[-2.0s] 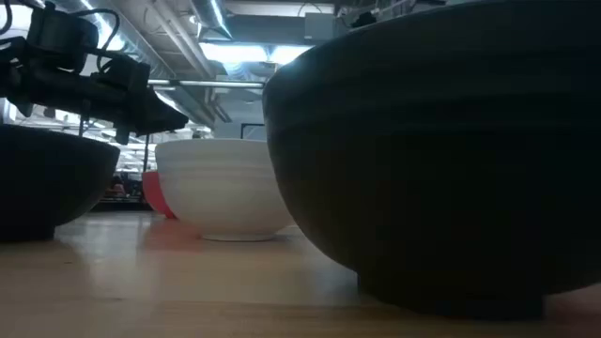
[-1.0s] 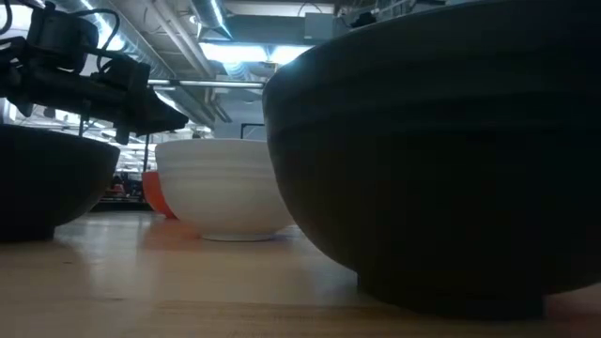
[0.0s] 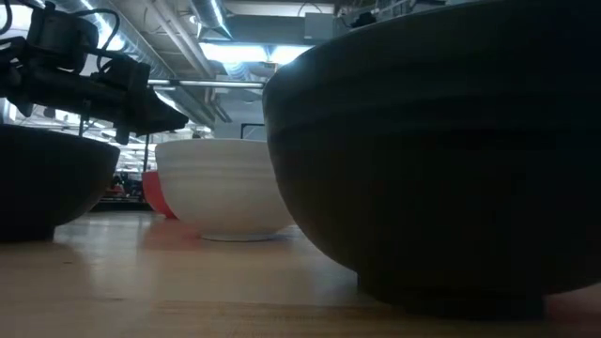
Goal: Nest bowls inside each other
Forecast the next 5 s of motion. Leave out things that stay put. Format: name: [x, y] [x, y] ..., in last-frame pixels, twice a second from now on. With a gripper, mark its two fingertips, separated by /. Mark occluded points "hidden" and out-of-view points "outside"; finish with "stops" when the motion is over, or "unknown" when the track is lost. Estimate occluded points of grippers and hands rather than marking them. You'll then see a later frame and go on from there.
robot's left gripper: [184, 124]/[187, 119] [184, 123]/[187, 119] [184, 123]/[187, 119] [184, 123]/[187, 119] [184, 123]/[187, 119] [184, 123]/[187, 119] [193, 95]/[195, 88] [191, 92]/[195, 84] [186, 140]/[192, 138] [168, 156]/[175, 156] [164, 176]/[172, 175]
robot's right gripper: [458, 107]/[459, 108] [458, 107]/[459, 108] [458, 107]/[459, 108] [458, 107]/[459, 108] [458, 107]/[459, 108] [458, 107]/[459, 108] [454, 105]/[456, 106] [454, 105]/[455, 105] [453, 104]/[455, 105] [454, 91]/[455, 92] [454, 88]/[455, 89]

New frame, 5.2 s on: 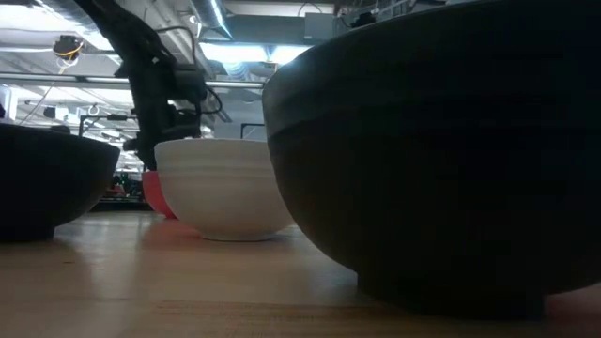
red bowl: [185, 194] [186, 194] [198, 176] [220, 102] [240, 61] [253, 79] [251, 112] [241, 144] [235, 164] stops
robot's left gripper: [167, 184]/[174, 184] [167, 189]/[171, 189] [179, 183]/[179, 183] [220, 118]/[220, 118] [224, 92]/[224, 92] [244, 135]/[244, 135] [219, 143]/[220, 142] [224, 145]/[229, 140] [223, 148]/[230, 142] [254, 121]/[259, 113] [225, 74]/[231, 70]

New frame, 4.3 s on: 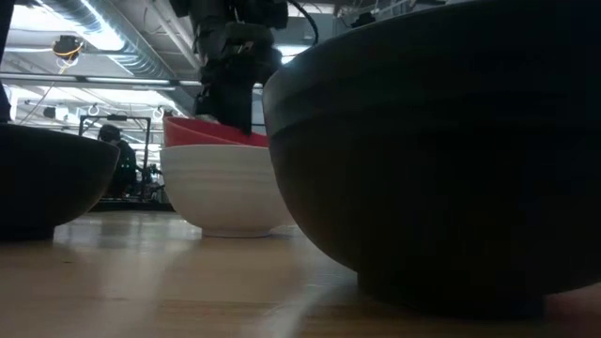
robot's left gripper: [239, 141]/[245, 133] [239, 93]/[245, 87] [214, 51]/[220, 46] [210, 76]/[215, 70] [208, 77]/[213, 71] [207, 77]/[213, 72] [207, 77]/[213, 72] [203, 82]/[209, 78] [203, 82]/[209, 78] [199, 86]/[205, 82] [198, 87]/[204, 83]
robot's right gripper: [454, 89]/[455, 90] [453, 89]/[454, 90] [443, 64]/[444, 66] [441, 61]/[441, 64] [418, 103]/[423, 112] [408, 131]/[408, 143] [400, 161]/[402, 168] [392, 179]/[395, 184] [386, 179]/[387, 180] [384, 180]/[385, 181] [381, 194]/[382, 195]

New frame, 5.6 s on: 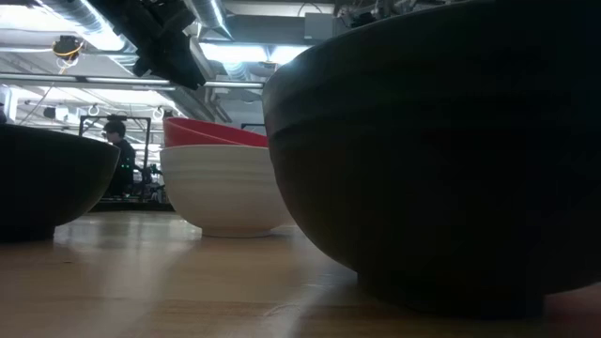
red bowl: [235, 165] [235, 165] [235, 166] [234, 169] [232, 172] [235, 174] [242, 175] [251, 177] stops
white bowl: [237, 190] [237, 190] [236, 190] [234, 190] [232, 190] [235, 190] [242, 191] [251, 192] stops
blue-grey bowl: hidden hidden [301, 63] [234, 97] [231, 109] [234, 115] [243, 122] [252, 129] [251, 161] stops
robot's left gripper: [198, 87]/[204, 83] [197, 88]/[203, 84] [195, 89]/[202, 85] [178, 104]/[183, 101] stops
robot's right gripper: [362, 159]/[362, 160] [337, 76]/[337, 77] [277, 13]/[277, 14] [205, 65]/[205, 65] [193, 66]/[199, 79] [204, 82]/[219, 104] [211, 92]/[212, 93] [222, 101]/[224, 104] [222, 98]/[232, 113] [336, 74]/[338, 87] [426, 113]/[423, 115]

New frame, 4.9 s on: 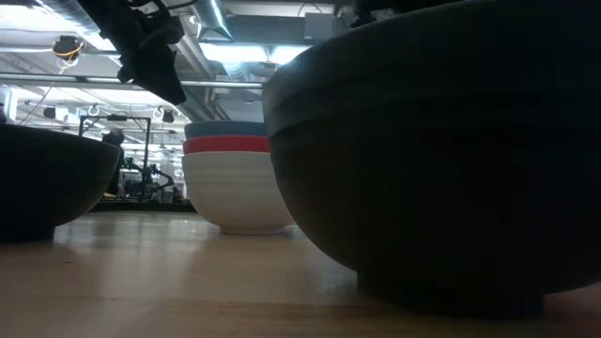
robot's left gripper: [179, 103]/[184, 100] [187, 98]/[192, 94] stops
robot's right gripper: [411, 99]/[408, 103] [463, 101]/[461, 111] [499, 127]/[494, 133] [501, 131]/[499, 138] [536, 141]/[523, 146] [568, 177]/[551, 179] [554, 180]/[540, 178] [570, 185]/[553, 184] [555, 183]/[549, 182] [582, 228]/[578, 229] [514, 165]/[514, 166]

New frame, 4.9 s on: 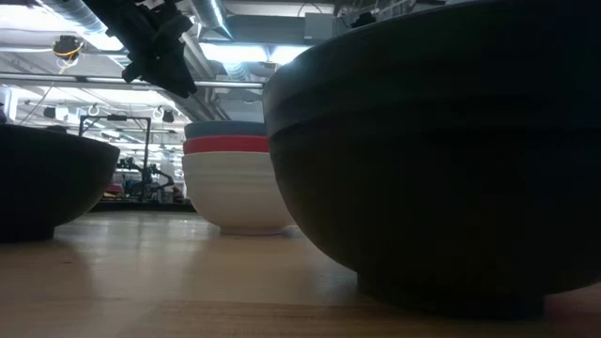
magenta bowl: hidden hidden [371, 39] [291, 56] [265, 86] [254, 124] [249, 105] [246, 118] [243, 127] stops
robot's right gripper: [540, 192]/[539, 192] [447, 70]/[446, 71] [337, 76]/[337, 77] [266, 91]/[266, 92] [252, 104]/[252, 105] [243, 99]/[245, 104] [243, 101]/[243, 101] [243, 117]/[243, 117] [228, 111]/[231, 118] [275, 89]/[272, 108] [315, 13]/[308, 42]

